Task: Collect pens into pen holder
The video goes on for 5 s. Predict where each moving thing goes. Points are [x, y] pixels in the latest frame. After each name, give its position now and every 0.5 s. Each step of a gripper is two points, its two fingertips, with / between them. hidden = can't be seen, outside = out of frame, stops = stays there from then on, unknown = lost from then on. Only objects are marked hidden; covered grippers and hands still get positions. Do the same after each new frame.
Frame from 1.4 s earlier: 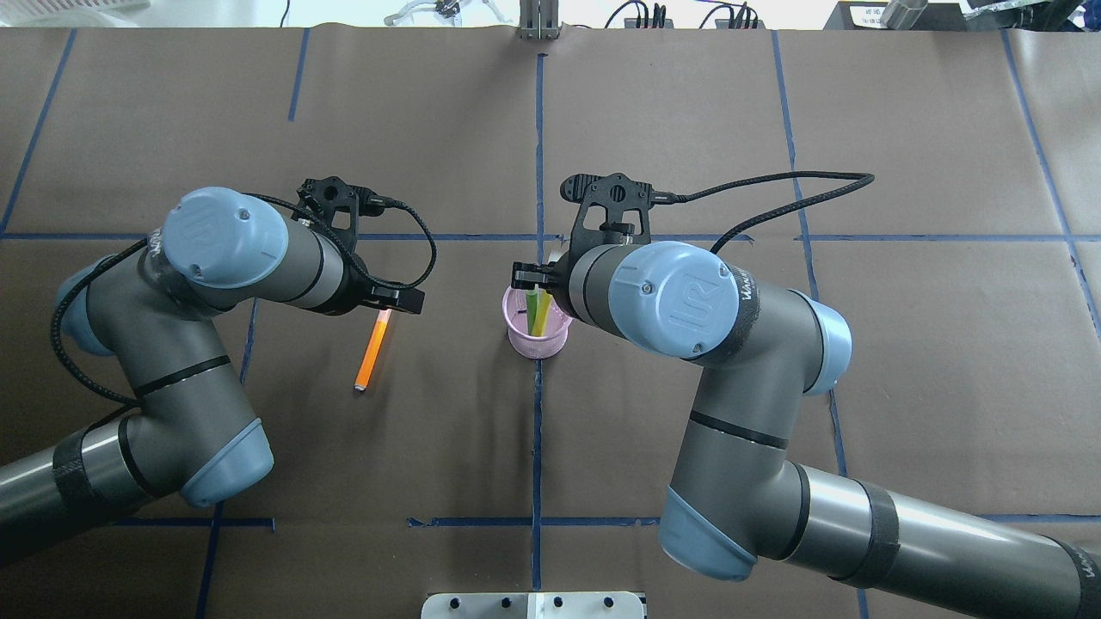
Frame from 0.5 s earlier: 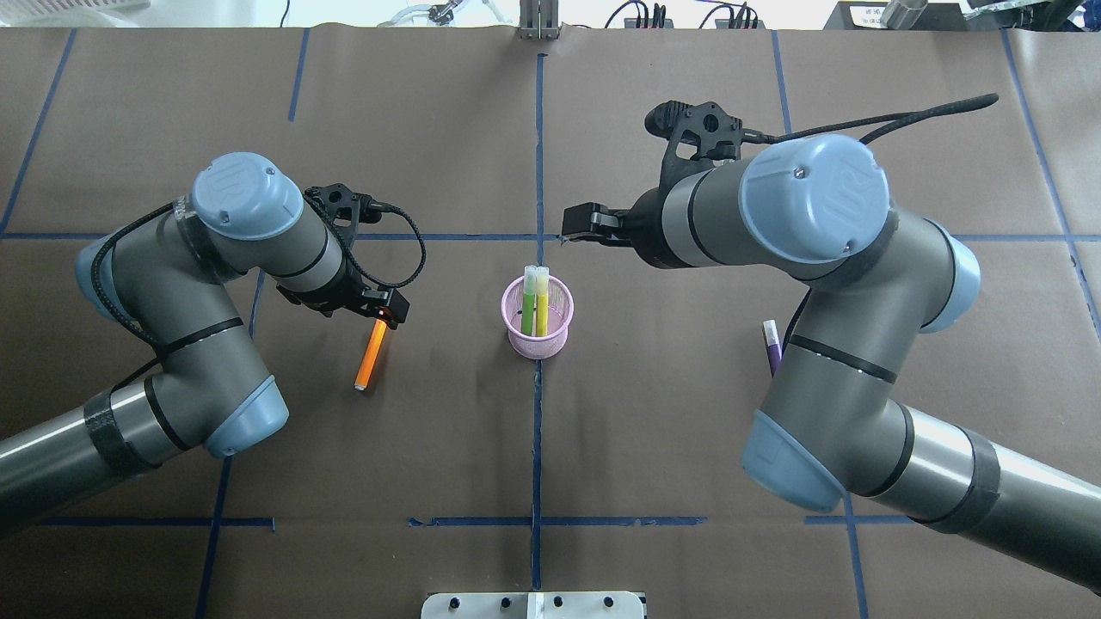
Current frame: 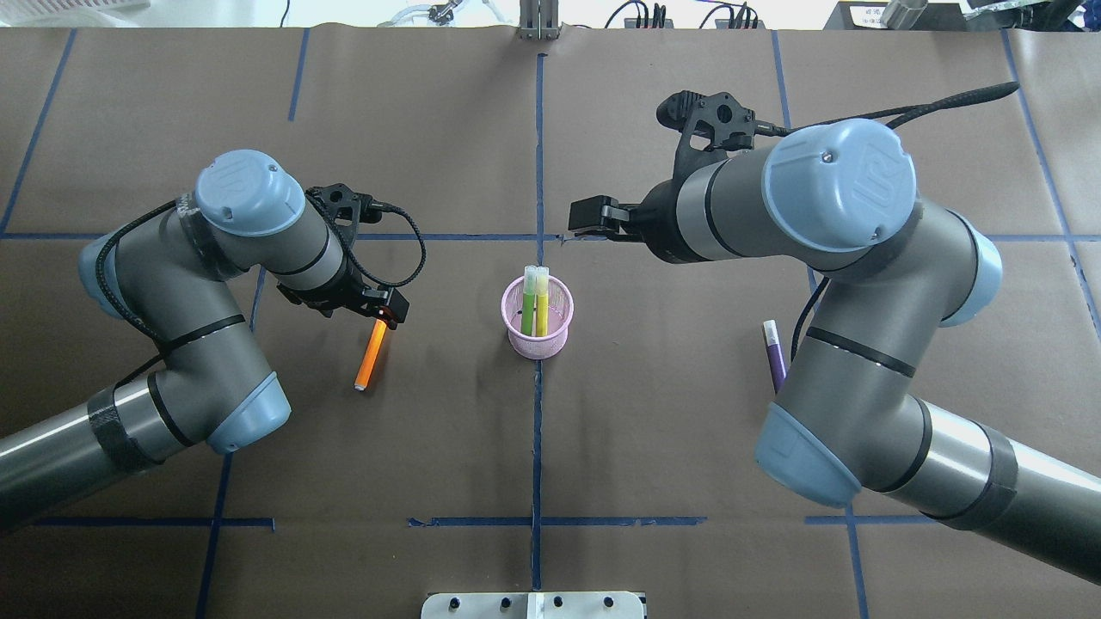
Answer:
orange highlighter pen: [373, 347] [373, 347] [373, 347] [373, 347] [374, 341] [375, 335] [391, 316] [460, 254] [524, 240] [539, 259] [540, 260]
robot's left gripper: [335, 313]/[393, 324] [335, 315]/[395, 327] [352, 326]/[406, 336] [360, 328]/[400, 336] [369, 329]/[381, 331] [372, 324]/[382, 326] [392, 292]/[402, 294] [447, 232]/[459, 234] [515, 218]/[527, 220] [534, 246]/[546, 249] [534, 244]/[546, 247]
robot's right gripper: [588, 232]/[659, 245] [620, 231]/[690, 246] [626, 231]/[696, 246] [626, 232]/[696, 247] [627, 233]/[696, 248] [627, 233]/[696, 248] [634, 227]/[704, 243] [671, 210]/[740, 227] [709, 193]/[777, 211] [725, 194]/[793, 211] [730, 196]/[797, 214]

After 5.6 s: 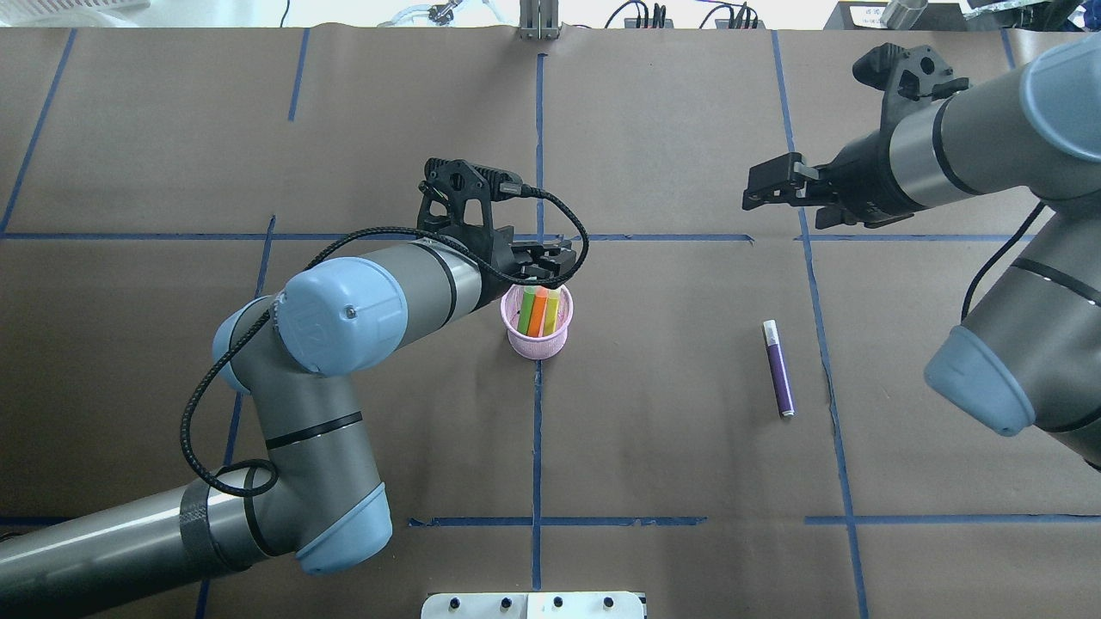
purple highlighter pen: [778, 368] [778, 368] [778, 368] [778, 368] [778, 368] [778, 368] [779, 367] [776, 363] [716, 320] [642, 281] [581, 271]
robot's left gripper: [513, 235]/[565, 249] [473, 205]/[526, 217] [368, 193]/[421, 208] [264, 224]/[323, 240] [227, 235]/[291, 253] [224, 235]/[290, 253] [222, 234]/[291, 253] [222, 233]/[292, 253] [222, 232]/[293, 252] [217, 234]/[289, 254] [212, 236]/[284, 256]
robot's right gripper: [750, 203]/[817, 220] [808, 234]/[873, 246] [815, 271]/[875, 279] [772, 319]/[834, 325] [751, 349]/[808, 353] [756, 357]/[798, 360] [771, 361]/[783, 362] [769, 357]/[781, 358] [726, 313]/[738, 314] [629, 264]/[642, 267] [565, 250]/[578, 253]

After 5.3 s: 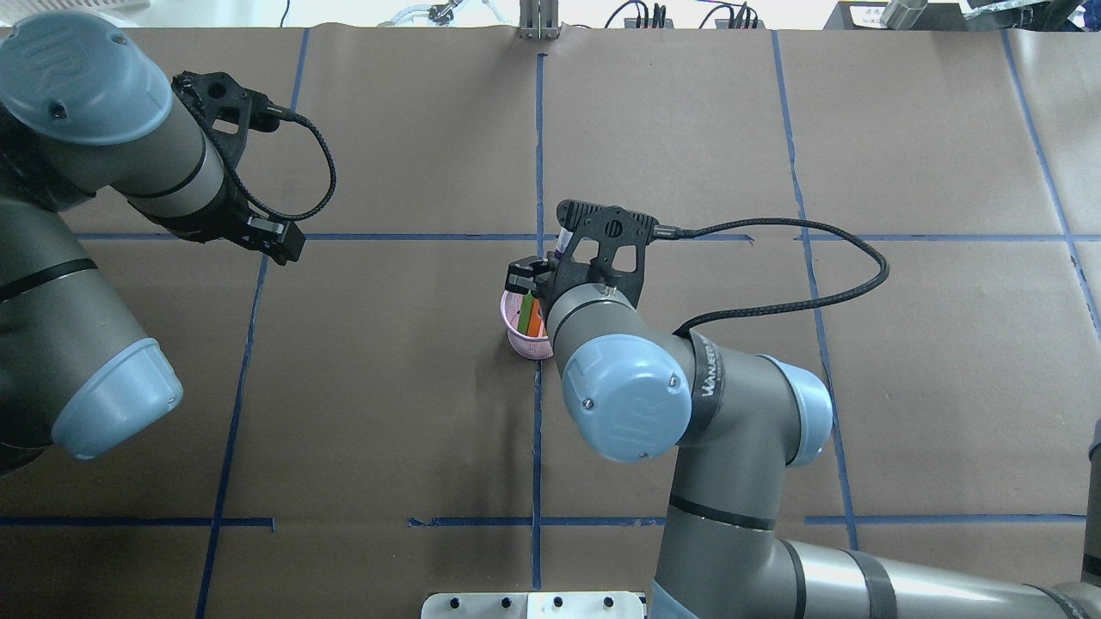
purple highlighter pen: [557, 277] hidden hidden [556, 311] stops
robot's left gripper: [211, 236]/[283, 257] [211, 237]/[283, 257] [202, 234]/[273, 258] [134, 194]/[204, 225] [41, 159]/[112, 191] outside outside outside outside outside outside
robot's right gripper: [553, 260]/[566, 262] [546, 271]/[566, 274] [544, 267]/[608, 275] [686, 225]/[759, 230] [887, 193]/[958, 190] [1085, 210]/outside outside outside outside outside outside

